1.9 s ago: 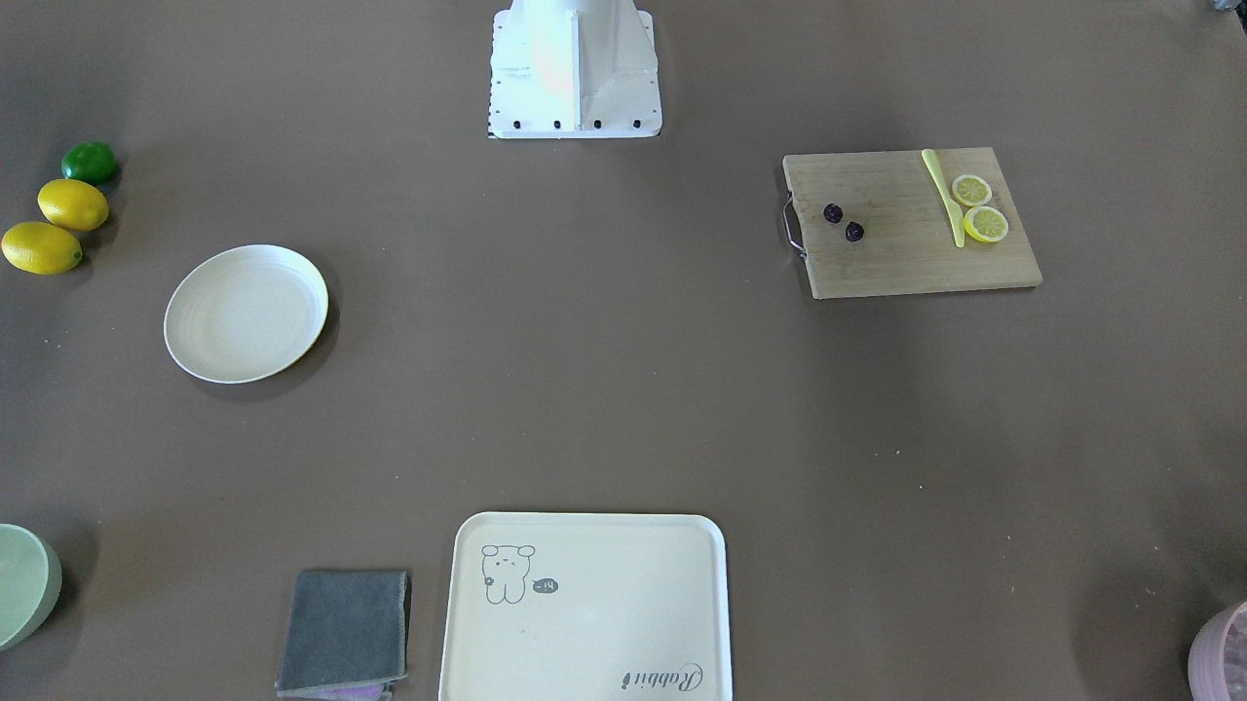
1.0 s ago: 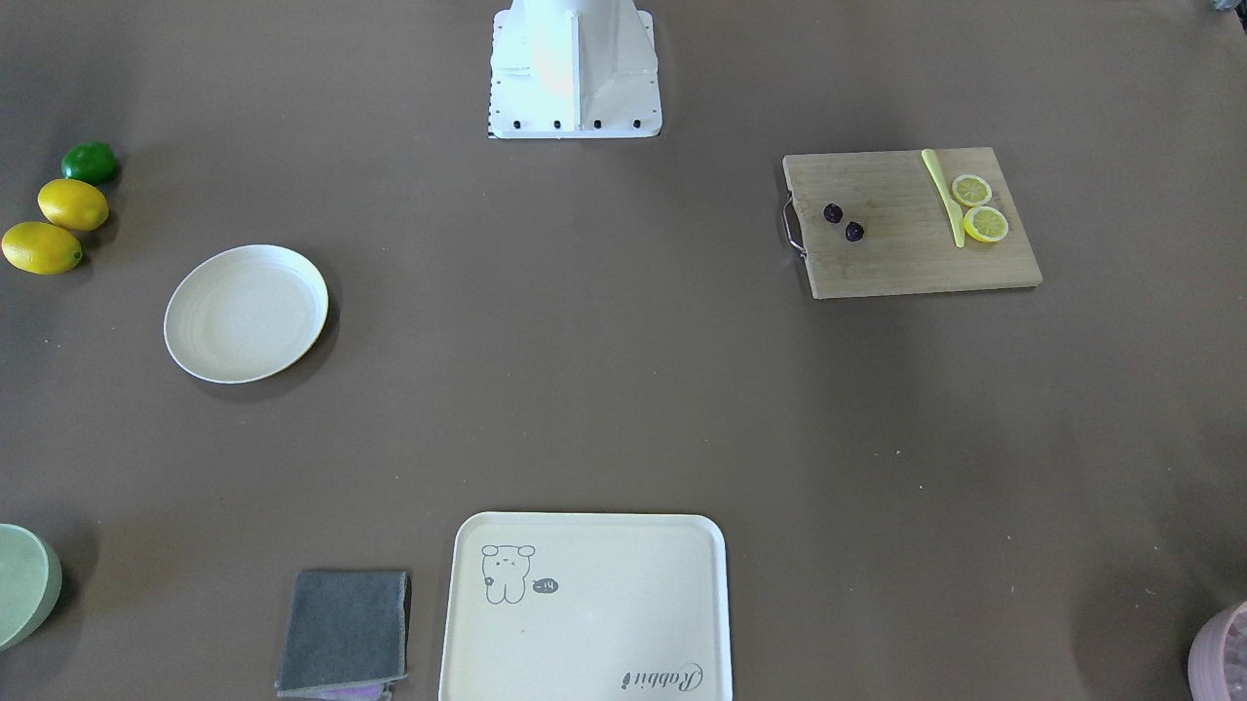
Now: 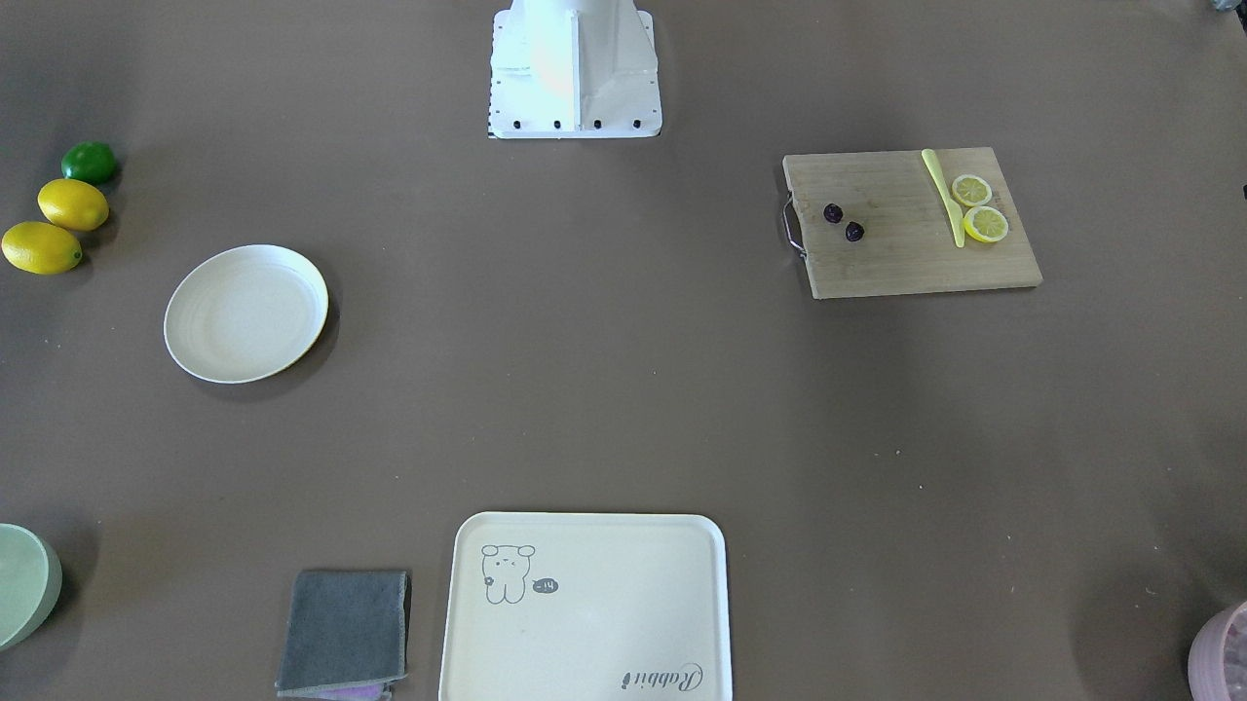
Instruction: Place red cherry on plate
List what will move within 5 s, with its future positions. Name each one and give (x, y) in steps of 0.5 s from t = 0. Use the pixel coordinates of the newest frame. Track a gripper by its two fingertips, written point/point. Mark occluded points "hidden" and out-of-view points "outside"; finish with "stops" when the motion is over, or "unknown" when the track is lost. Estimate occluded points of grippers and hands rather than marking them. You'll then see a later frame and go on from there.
round cream plate: (246, 313) (246, 313) (246, 313) (246, 313) (250, 312) (253, 312) (280, 322) (379, 323) (480, 312) (534, 285) (579, 263)
robot's left gripper: outside outside outside/(1245, 194) outside/(1245, 193) outside/(1245, 194) outside/(1245, 194) outside/(1232, 192) (1213, 199)/(1142, 182) (1070, 204)/(1012, 189) (979, 212)/(920, 202) (901, 215)/(845, 210)
robot's right gripper: outside outside outside (102, 323)/(42, 337) (186, 328)/(134, 341) (205, 325)/(176, 334) (203, 329)/(200, 329) (300, 333)/(297, 334) (436, 305)/(434, 305) (503, 274)/(500, 274) (520, 260)/(515, 261)

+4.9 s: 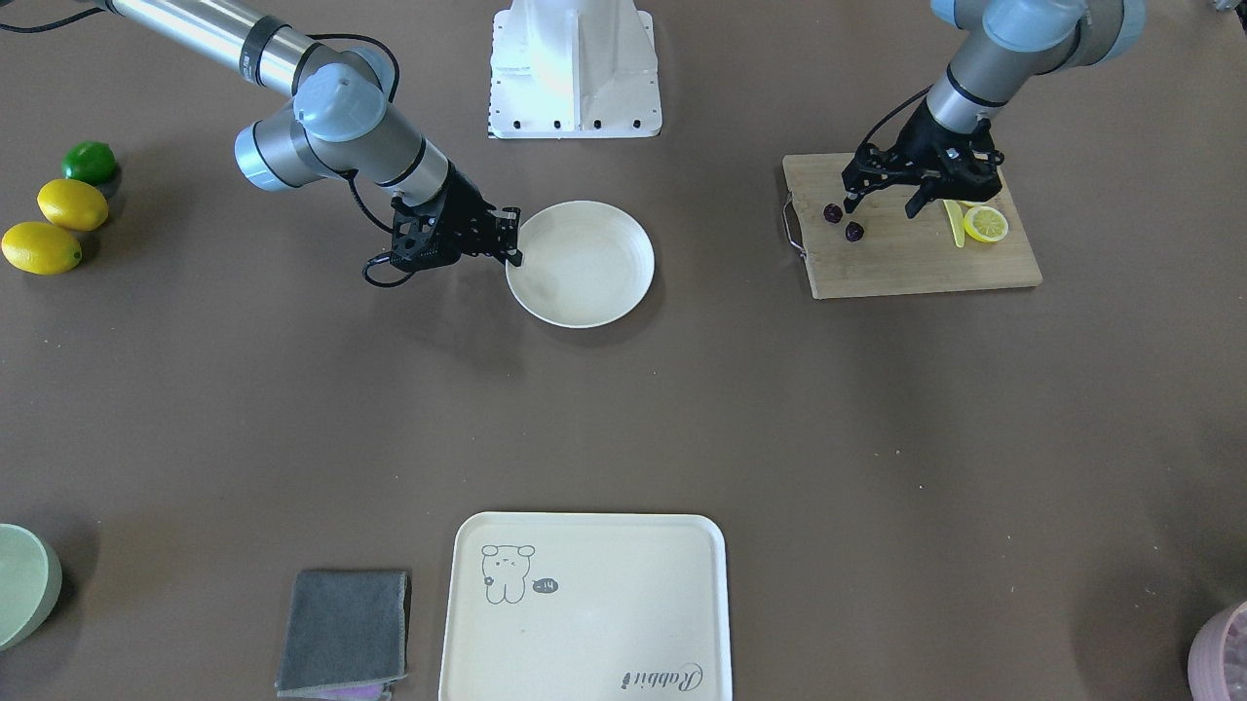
pair of dark red cherries: (844, 222) (844, 222) (833, 223) (820, 224) (808, 226) (730, 227) (644, 229) (596, 238) (596, 255) (596, 269) (596, 269)
robot's left gripper: (910, 215)/(853, 209) (886, 220)/(835, 216) (870, 228)/(837, 226) (860, 234)/(838, 232) (829, 230)/(822, 229) (724, 227)/(716, 226) (633, 220)/(627, 220) (606, 236)/(598, 236) (677, 239)/(621, 235) (846, 243)/(776, 234) (1059, 221)/(983, 203)
robot's right gripper: (519, 262)/(515, 263) (521, 250)/(491, 257) (490, 244)/(439, 257) (412, 244)/(362, 254) (305, 253)/(256, 264) (132, 243)/(78, 262) (29, 224)/outside (9, 221)/outside (4, 223)/outside outside outside

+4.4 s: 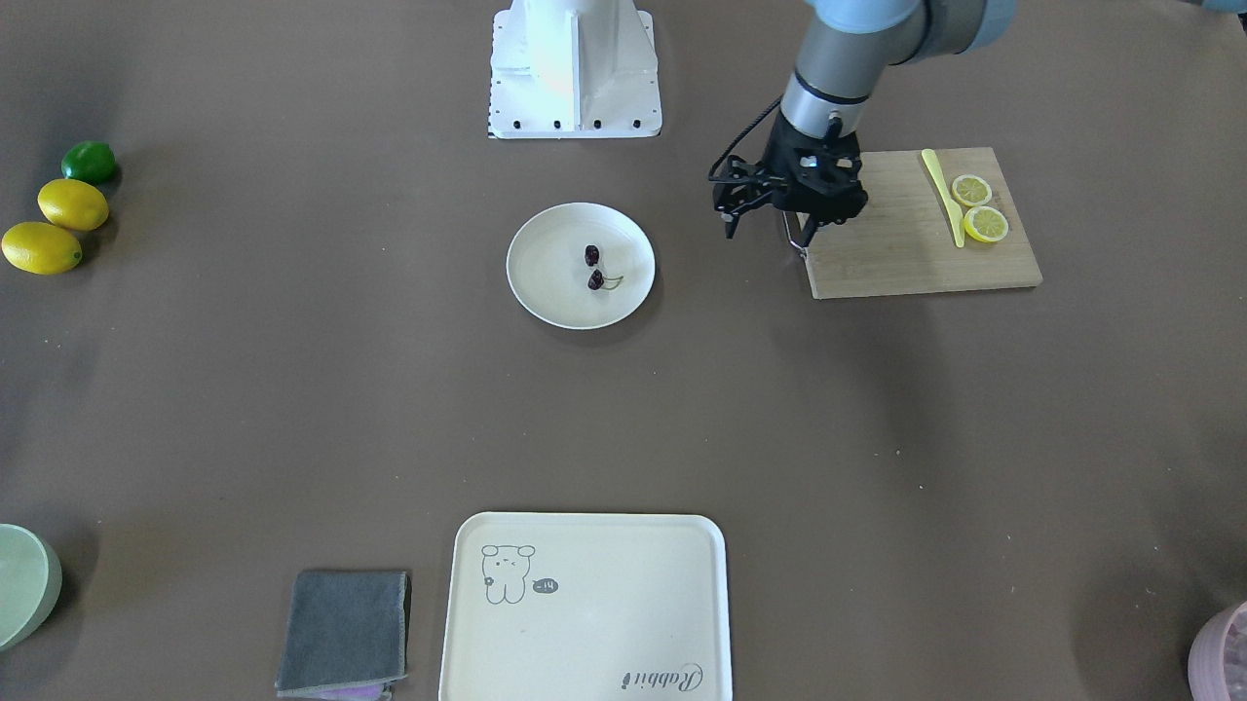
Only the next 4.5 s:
robot's left gripper: (798, 242)/(729, 234) (1007, 229)/(932, 213) (1221, 215)/(1142, 193) outside/(1204, 180) outside/(1240, 195) outside/(1236, 204) outside/(1241, 206) outside/(1245, 206) stops

